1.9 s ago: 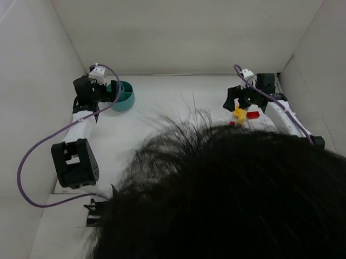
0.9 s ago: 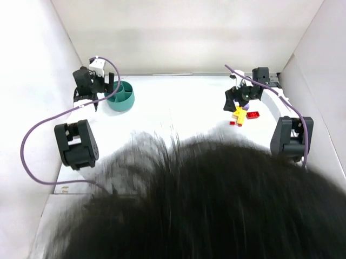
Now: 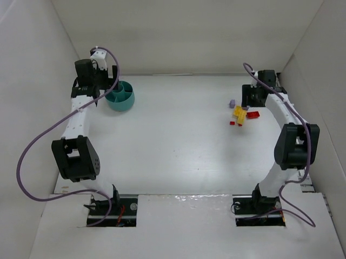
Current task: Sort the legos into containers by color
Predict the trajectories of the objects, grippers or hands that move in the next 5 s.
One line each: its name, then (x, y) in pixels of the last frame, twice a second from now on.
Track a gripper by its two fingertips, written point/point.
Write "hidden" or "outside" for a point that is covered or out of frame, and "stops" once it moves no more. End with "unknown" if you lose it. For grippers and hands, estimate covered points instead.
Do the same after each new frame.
purple square lego: (245, 107) (245, 107) (245, 107) (245, 107) (247, 107) (222, 91) (186, 88) (167, 96) (163, 97) (162, 97) (155, 93)
robot's left gripper: (98, 78)/(119, 81) (100, 78)/(120, 79) (101, 80)/(121, 81) (101, 79)/(121, 80) (101, 79)/(121, 81) (121, 84)/(135, 89) (144, 96)/(151, 107) (157, 90)/(163, 103) (160, 90)/(164, 100) (163, 93)/(166, 100) (158, 93)/(160, 97)
robot's right gripper: (242, 105)/(253, 105) (243, 101)/(253, 102) (243, 102)/(253, 102) (244, 104)/(254, 105) (245, 107)/(251, 107) (225, 90)/(230, 92) (182, 85)/(185, 86) (168, 96)/(170, 97) (164, 96)/(166, 97) (163, 96)/(165, 98) (166, 94)/(171, 96)

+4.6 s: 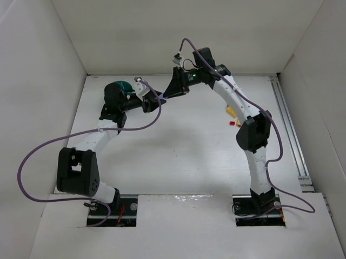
purple square lego: (162, 97) (154, 92) (127, 87) (123, 96) hidden hidden hidden hidden hidden hidden hidden
purple lego: (231, 104) (231, 104) (231, 104) (231, 104) (231, 104) (231, 104) hidden hidden (231, 104) (223, 101) (201, 94)
robot's left gripper: (163, 94)/(166, 99) (153, 91)/(155, 95) (124, 84)/(128, 85) (121, 91)/(125, 92) (121, 93)/(125, 94) (121, 93)/(126, 95) (121, 89)/(129, 91) (123, 77)/(137, 84) (123, 76)/(137, 83) (123, 77)/(138, 85) (135, 90)/(146, 99)
robot's right gripper: (163, 96)/(165, 97) (171, 93)/(176, 95) (200, 89)/(208, 91) (201, 90)/(209, 92) (202, 90)/(209, 92) (202, 90)/(210, 92) (207, 99)/(215, 100) (229, 105)/(240, 105) (226, 104)/(237, 104) (229, 103)/(235, 103) (210, 96)/(215, 96)

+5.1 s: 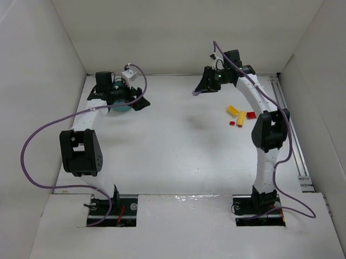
purple lego: (196, 93) (175, 91) (170, 95) (149, 91) (129, 87) hidden hidden hidden hidden hidden hidden
robot's left gripper: (140, 93)/(151, 103) (159, 89)/(167, 100) (167, 87)/(173, 97) (165, 91)/(168, 95) (124, 87)/(127, 89) (119, 97)/(123, 99) (118, 94)/(122, 96) (119, 87)/(128, 94) (131, 78)/(141, 87) (133, 80)/(145, 91) (133, 79)/(145, 90)
robot's right gripper: (196, 91)/(201, 92) (175, 88)/(178, 90) (169, 93)/(172, 94) (170, 90)/(175, 93) (212, 90)/(222, 93) (220, 96)/(230, 98) (221, 97)/(231, 99) (227, 103)/(237, 103) (262, 108)/(272, 104) (257, 115)/(263, 105) (251, 119)/(254, 110)

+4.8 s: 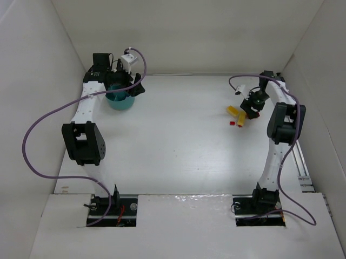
large red lego: (253, 115) (252, 115) (218, 96) (182, 91) (176, 92) (174, 91) (170, 90) (156, 94) (117, 84) (106, 88) (105, 88)
robot's left gripper: (133, 79)/(145, 90) (133, 77)/(145, 88) (138, 79)/(148, 86) (161, 82)/(168, 86) (165, 83)/(171, 85) (168, 84)/(174, 87) (171, 85)/(173, 86) (155, 88)/(157, 89) (110, 80)/(115, 78) (100, 85)/(104, 83) (99, 86)/(103, 84)
robot's right gripper: (250, 119)/(254, 109) (253, 118)/(255, 114) (230, 104)/(232, 100) (180, 96)/(183, 91) (175, 96)/(179, 91) (173, 94)/(177, 89) (169, 93)/(173, 88) (174, 99)/(185, 90) (197, 97)/(210, 93) stops

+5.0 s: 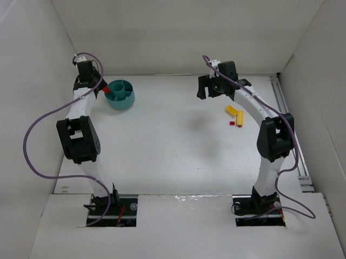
large red lego: (105, 89) (109, 92) (110, 97) (110, 97) (110, 97) (110, 97) (110, 97) (110, 97) hidden hidden hidden
small red lego: (232, 123) (232, 123) (232, 123) (232, 123) (232, 123) hidden hidden hidden hidden (165, 92) hidden
robot's left gripper: (99, 86)/(103, 84) (103, 89)/(107, 87) (98, 83)/(115, 77) (111, 67)/(129, 68) (117, 75)/(134, 76) (118, 74)/(134, 75) (121, 75)/(136, 76) (151, 84)/(157, 85) (157, 91)/(161, 91) stops
robot's right gripper: (198, 95)/(211, 92) (199, 95)/(213, 92) (209, 99)/(221, 97) (233, 122)/(241, 118) (230, 124)/(234, 119) (232, 124)/(235, 119) (228, 120)/(229, 119) (170, 97)/(171, 95) (163, 94)/(165, 92) (164, 94)/(166, 92) (162, 98)/(163, 96)

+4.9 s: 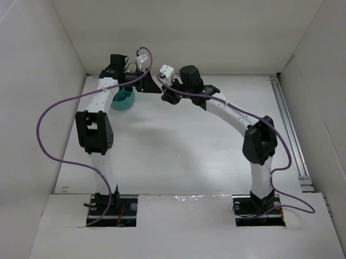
small red lego: hidden hidden hidden hidden hidden hidden (173, 96) (170, 99) (166, 104) (157, 99) (148, 93)
robot's left gripper: (158, 91)/(162, 91) (160, 92)/(164, 93) (160, 95)/(163, 96) (161, 97)/(162, 98) (160, 99)/(160, 99) (160, 102)/(162, 103) (145, 97)/(150, 103) (153, 103)/(158, 112) (159, 95)/(165, 106) (164, 100)/(166, 105) (162, 99)/(164, 104)
robot's right gripper: (162, 98)/(163, 96) (162, 97)/(164, 95) (162, 98)/(164, 96) (161, 100)/(162, 98) (159, 101)/(161, 99) (156, 91)/(158, 89) (168, 93)/(169, 93) (168, 99)/(168, 100) (164, 103)/(165, 103) (160, 103)/(161, 103) (160, 102)/(163, 103)

